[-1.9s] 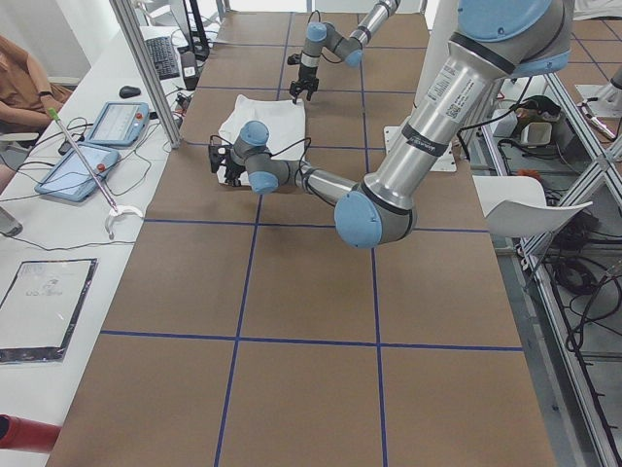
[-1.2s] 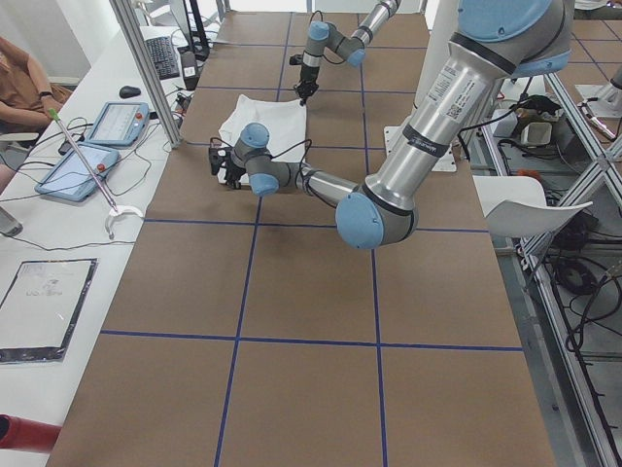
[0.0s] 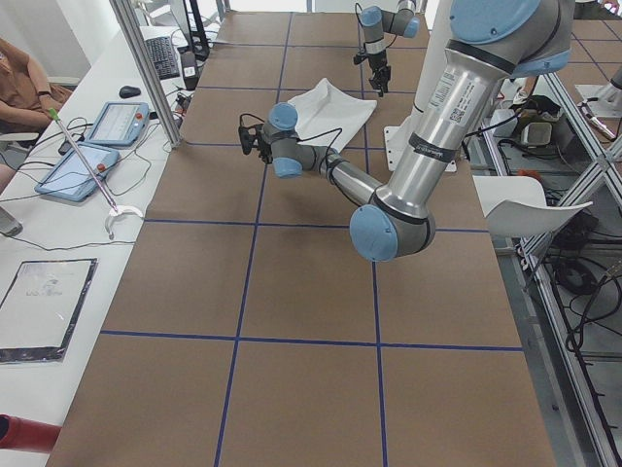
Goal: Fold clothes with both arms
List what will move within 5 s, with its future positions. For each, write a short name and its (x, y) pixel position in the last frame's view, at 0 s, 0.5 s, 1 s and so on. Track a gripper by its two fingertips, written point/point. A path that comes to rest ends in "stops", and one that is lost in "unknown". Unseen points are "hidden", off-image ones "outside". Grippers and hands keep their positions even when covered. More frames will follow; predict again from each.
white cloth: (320, 121) (317, 122) (316, 123) (315, 123) (314, 124) (300, 132) (288, 139) stops
robot's left gripper: (260, 156)/(258, 151) (300, 159)/(297, 150) (321, 167)/(316, 157) (324, 169)/(319, 161) (311, 166)/(311, 165) (257, 166)/(257, 165) (230, 160)/(230, 160) (237, 152)/(236, 146) (259, 151)/(258, 144) (263, 156)/(262, 149) (264, 160)/(262, 152)
robot's right gripper: (381, 96)/(384, 93) (345, 80)/(358, 75) (314, 68)/(330, 66) (313, 68)/(328, 66) (312, 69)/(327, 67) (310, 69)/(325, 68) (303, 69)/(319, 69) (303, 87)/(316, 85) (309, 104)/(317, 97) (319, 115)/(320, 105) (328, 120)/(326, 111)

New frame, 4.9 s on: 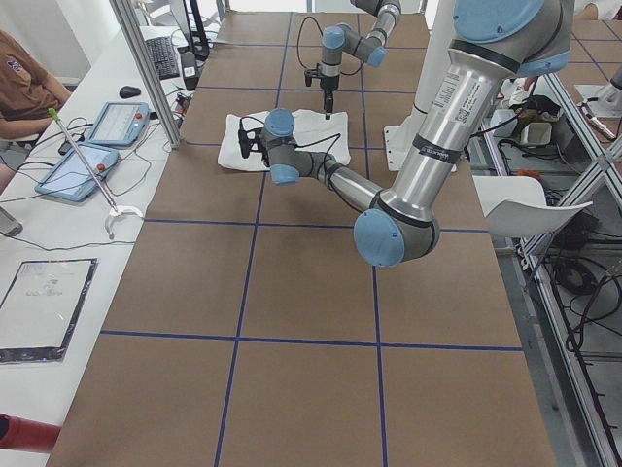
robot's right gripper: (327, 119)/(326, 109) (331, 122)/(330, 118) (331, 120)/(331, 120) (332, 111)/(332, 111) (334, 106)/(334, 106) (335, 107)/(334, 104) (332, 108)/(339, 100) (331, 111)/(345, 107) (333, 115)/(347, 110) stops

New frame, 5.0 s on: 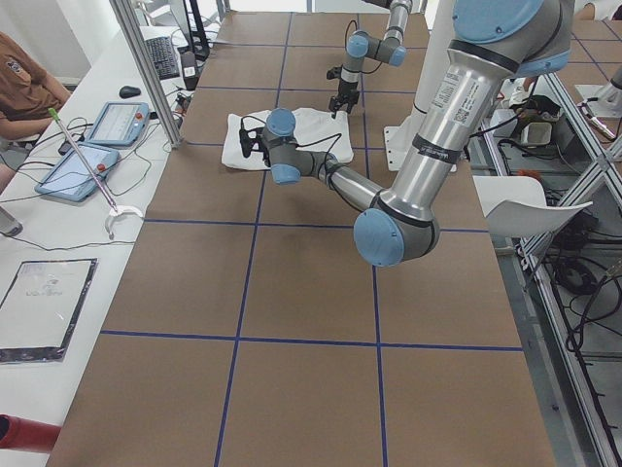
robot's left gripper: (265, 159)/(263, 150) (265, 159)/(263, 150) (265, 159)/(263, 150) (265, 158)/(264, 149) (283, 152)/(280, 144) (332, 156)/(328, 148) (352, 159)/(347, 152) (352, 165)/(347, 158) (352, 166)/(349, 162) (352, 162)/(352, 161) (354, 137)/(354, 136)
robot's right gripper: (333, 118)/(347, 113) (334, 119)/(346, 115) (337, 119)/(342, 118) (338, 117)/(339, 117) (341, 114)/(342, 114) (344, 113)/(346, 113) (345, 113)/(346, 112) (345, 113)/(346, 112) (345, 113)/(346, 113) (345, 113)/(346, 113) (346, 101)/(347, 101)

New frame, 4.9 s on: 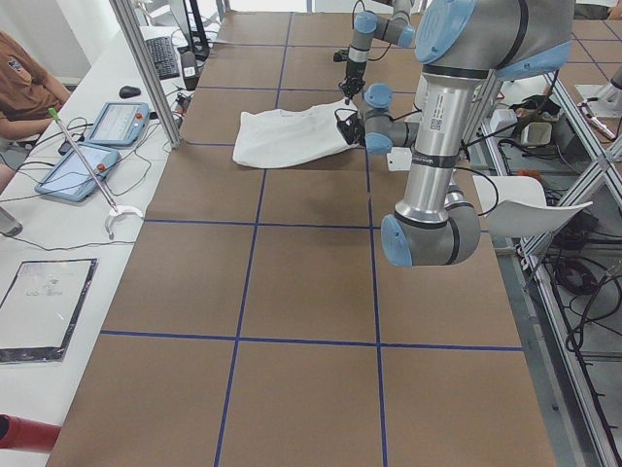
white cloth: (294, 135) (285, 137) (275, 139) (266, 140) (256, 140) stops
robot's left gripper: (354, 144)/(354, 143) (326, 119)/(326, 118) (277, 126)/(277, 125) (250, 133)/(250, 132) (237, 133)/(237, 132) (214, 143)/(209, 131) (214, 156)/(210, 134) (212, 190)/(217, 167) (180, 240)/(197, 217) (193, 295)/(213, 267) (227, 310)/(244, 279)
robot's right gripper: (346, 105)/(347, 105) (329, 88)/(330, 88) (291, 91)/(293, 90) (264, 98)/(265, 97) (250, 99)/(252, 99) (234, 93)/(246, 89) (232, 84)/(246, 78) (246, 60)/(255, 53) (272, 32)/(277, 25) (290, 17)/(292, 10) (296, 14)/(299, 7)

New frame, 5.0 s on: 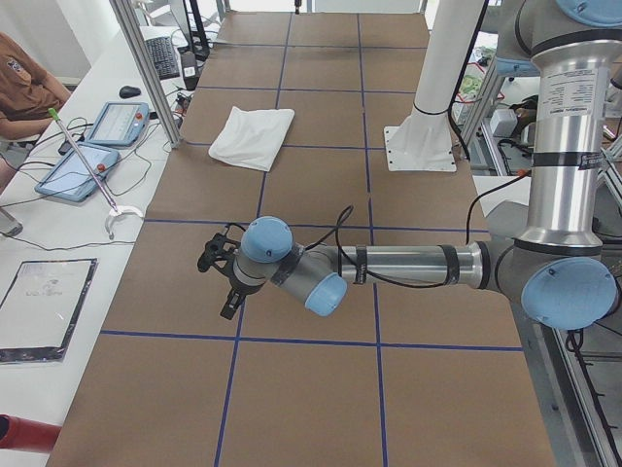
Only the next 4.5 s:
robot's left gripper: (228, 310)/(245, 279) (243, 310)/(258, 279) (257, 309)/(270, 277) (262, 309)/(273, 277) (262, 315)/(273, 283) (259, 318)/(270, 285) (256, 314)/(267, 282) stops

